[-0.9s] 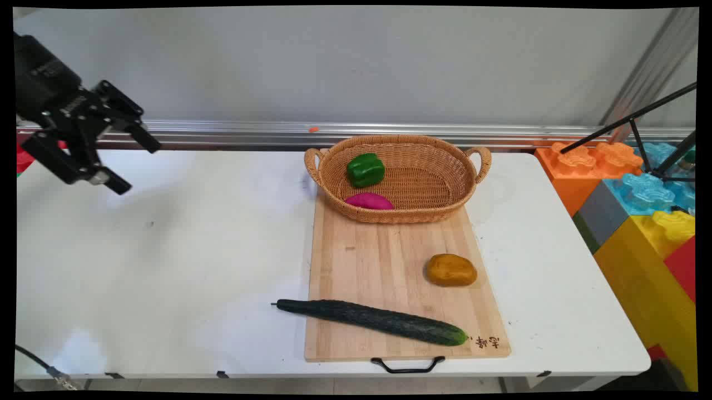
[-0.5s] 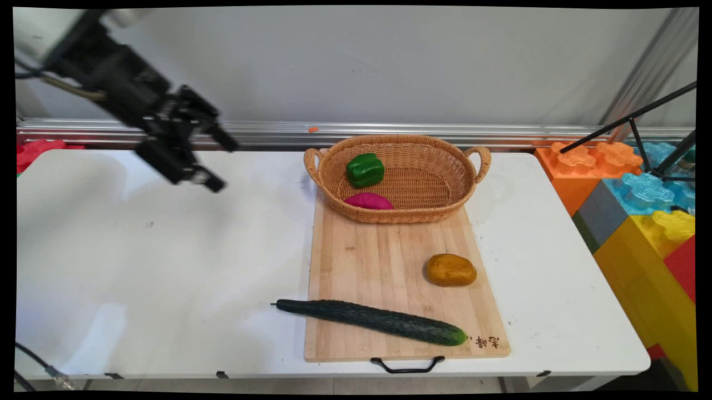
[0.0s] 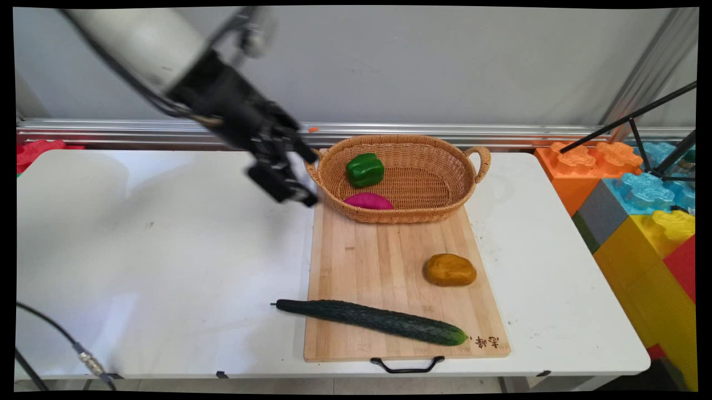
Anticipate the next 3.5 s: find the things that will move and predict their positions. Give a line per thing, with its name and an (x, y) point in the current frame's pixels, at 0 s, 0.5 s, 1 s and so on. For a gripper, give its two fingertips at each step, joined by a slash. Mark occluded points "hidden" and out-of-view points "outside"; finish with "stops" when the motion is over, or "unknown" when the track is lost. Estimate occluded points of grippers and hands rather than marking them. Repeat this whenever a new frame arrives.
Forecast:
yellow-brown potato: (451, 270) (451, 270) (451, 270) (451, 270) (452, 269) (457, 262) (466, 225) (451, 157)
robot gripper: (314, 202)/(315, 159) (402, 231)/(394, 186) (439, 264)/(432, 219) (450, 282)/(443, 237) (455, 288)/(450, 245) (461, 281)/(455, 249) (471, 244)/(463, 212) (455, 178)/(447, 148)

